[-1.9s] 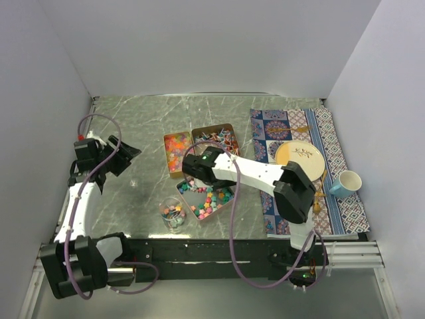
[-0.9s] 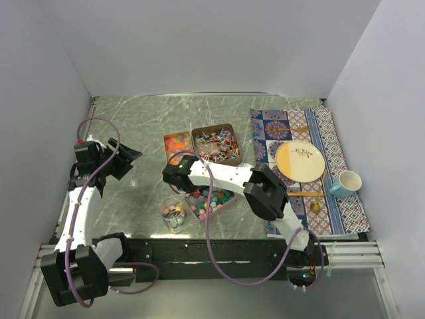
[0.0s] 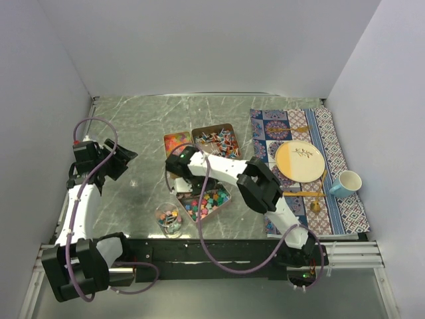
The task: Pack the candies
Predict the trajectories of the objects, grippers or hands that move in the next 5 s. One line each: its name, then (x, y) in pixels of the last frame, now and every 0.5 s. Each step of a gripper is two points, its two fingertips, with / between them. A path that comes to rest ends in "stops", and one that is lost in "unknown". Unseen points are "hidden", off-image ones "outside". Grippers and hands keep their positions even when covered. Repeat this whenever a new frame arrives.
shiny metal scoop: (190, 192) (188, 183) (189, 171) (181, 188) (173, 204) (171, 208) (170, 212) (173, 195) (183, 153) (180, 151) (176, 156)
robot's left gripper: (127, 166)/(135, 153) (125, 163)/(133, 151) (124, 160)/(132, 148) (118, 154)/(128, 142) (113, 149)/(122, 136) (110, 147)/(119, 135) (109, 147)/(118, 134) (115, 144)/(124, 133) (150, 147)/(156, 140) (162, 147)/(166, 142) (168, 149)/(170, 145)
robot's right gripper: (220, 187)/(219, 185) (216, 183)/(216, 181) (224, 168)/(224, 166) (213, 173)/(212, 171) (206, 179)/(205, 177) (206, 171)/(204, 169) (201, 174)/(199, 172) (199, 165)/(198, 163) (216, 147)/(215, 145) (211, 152)/(211, 150) (207, 154)/(207, 152)

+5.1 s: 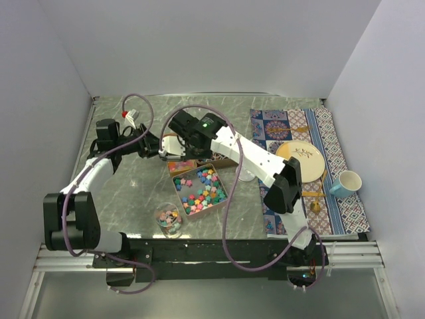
shiny metal scoop: (175, 157) (176, 150) (176, 140) (179, 142) (180, 141) (184, 141) (184, 141) (185, 141) (185, 140) (192, 151) (223, 174)
robot's left gripper: (168, 149)/(170, 146) (170, 144)/(171, 143) (170, 137)/(173, 132) (170, 144)/(172, 137) (175, 141)/(176, 139) (178, 143)/(178, 142) (178, 145)/(179, 144) (179, 144)/(179, 143) (179, 144)/(179, 143) (162, 128)/(164, 122) (146, 146)/(152, 140)
robot's right gripper: (206, 154)/(206, 152) (202, 150)/(203, 148) (202, 148)/(202, 145) (207, 139)/(207, 136) (201, 139)/(201, 136) (209, 145)/(211, 134) (204, 140)/(206, 130) (202, 149)/(203, 140) (200, 147)/(201, 142) (213, 151)/(213, 150) (239, 157)/(238, 156)

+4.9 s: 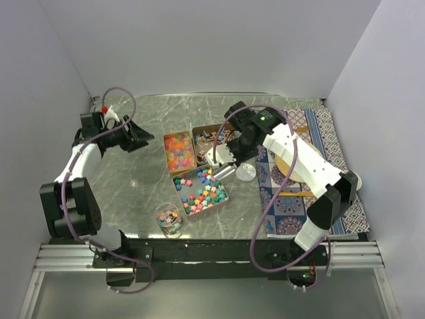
square tin of star candies: (200, 191) (200, 191) (200, 191) (200, 191) (200, 195) (195, 202) stops
shiny metal scoop: (225, 171) (212, 186) (204, 190) (201, 193) (197, 202) (195, 207) (193, 195) (191, 182) (179, 193) (168, 209) (167, 213)
robot's left gripper: (147, 142)/(153, 136) (135, 149)/(142, 144) (135, 155)/(142, 149) (135, 155)/(142, 149) (135, 156)/(142, 149) (134, 156)/(141, 150) (134, 155)/(140, 148) (133, 154)/(139, 147) (125, 142)/(132, 135) (124, 145)/(132, 138) (123, 146)/(131, 138)
robot's right gripper: (242, 158)/(241, 156) (228, 166)/(226, 165) (222, 167)/(221, 166) (220, 171)/(219, 170) (215, 184)/(213, 183) (211, 197)/(210, 196) (213, 192)/(212, 191) (213, 171)/(212, 169) (201, 174)/(200, 173) (195, 185)/(193, 183) (193, 177)/(192, 176)

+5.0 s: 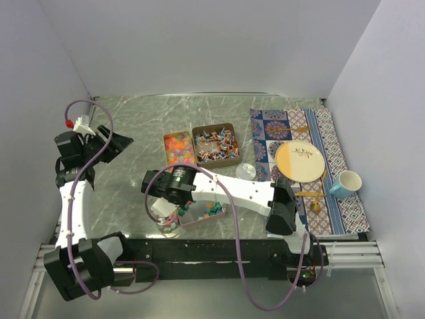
brown tin of lollipops: (216, 145) (216, 145) (216, 145) (216, 146) (219, 145) (225, 143) (228, 141) stops
shiny metal scoop: (167, 213) (175, 182) (205, 138) (219, 135) (220, 134) (209, 139) (191, 147) (182, 159) (181, 161) (181, 160) (175, 165)
robot's left gripper: (123, 147)/(131, 139) (130, 145)/(138, 138) (147, 119)/(156, 121) (171, 125)/(176, 130) (174, 137)/(177, 140) (163, 148)/(164, 148) (154, 163)/(155, 163) (157, 164)/(157, 164) (150, 156)/(160, 153) (145, 165)/(145, 165) (150, 169)/(150, 169)
robot's right gripper: (193, 177)/(192, 175) (202, 145)/(201, 144) (234, 137)/(234, 135) (244, 139)/(245, 137) (245, 138)/(246, 136) (229, 142)/(229, 140) (220, 147)/(219, 145) (217, 144)/(216, 142) (215, 143)/(215, 141) (216, 135)/(215, 133) (208, 139)/(207, 138)

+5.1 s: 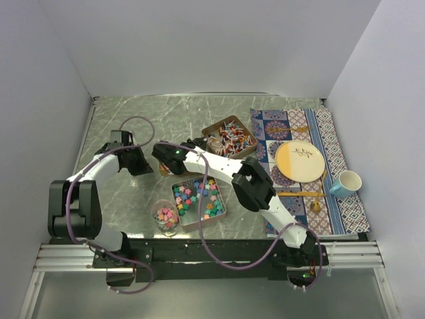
shiny metal scoop: (174, 166) (173, 166) (175, 167) (175, 167) (180, 162) (180, 161) (177, 161) (173, 180) (169, 205) (168, 206) (167, 208)
robot's left gripper: (152, 170)/(152, 170) (160, 179)/(160, 179) (164, 177)/(164, 177) (165, 176)/(165, 176) (164, 176)/(164, 176) (160, 172)/(160, 172) (152, 165)/(152, 165) (136, 157)/(136, 157) (130, 153)/(132, 152) stops
robot's right gripper: (206, 140)/(205, 139) (203, 142)/(202, 141) (203, 146)/(202, 144) (196, 150)/(195, 149) (202, 153)/(201, 152) (200, 154)/(200, 153) (201, 144)/(201, 142) (198, 171)/(197, 169) (201, 181)/(200, 179) (199, 175)/(198, 174) (197, 176)/(196, 174)

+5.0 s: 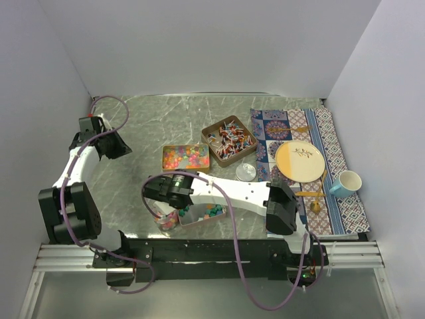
shiny metal scoop: (167, 208) (166, 209) (166, 208) (174, 171) (174, 153) (171, 154) (176, 153) (184, 152) (185, 159) (179, 160) (174, 166)
robot's left gripper: (129, 151)/(131, 150) (127, 151)/(130, 150) (129, 154)/(132, 152) (136, 155)/(138, 154) (158, 152)/(158, 151) (165, 152)/(166, 151) (162, 148)/(163, 146) (144, 152)/(144, 152) (151, 165)/(151, 165) (162, 169)/(162, 169) (163, 166)/(163, 166)
robot's right gripper: (197, 176)/(196, 174) (194, 170)/(192, 169) (192, 171)/(190, 170) (209, 135)/(208, 133) (206, 141)/(205, 139) (201, 143)/(201, 141) (198, 145)/(197, 143) (214, 145)/(213, 144) (215, 144)/(215, 143) (206, 144)/(205, 142) (198, 153)/(197, 152)

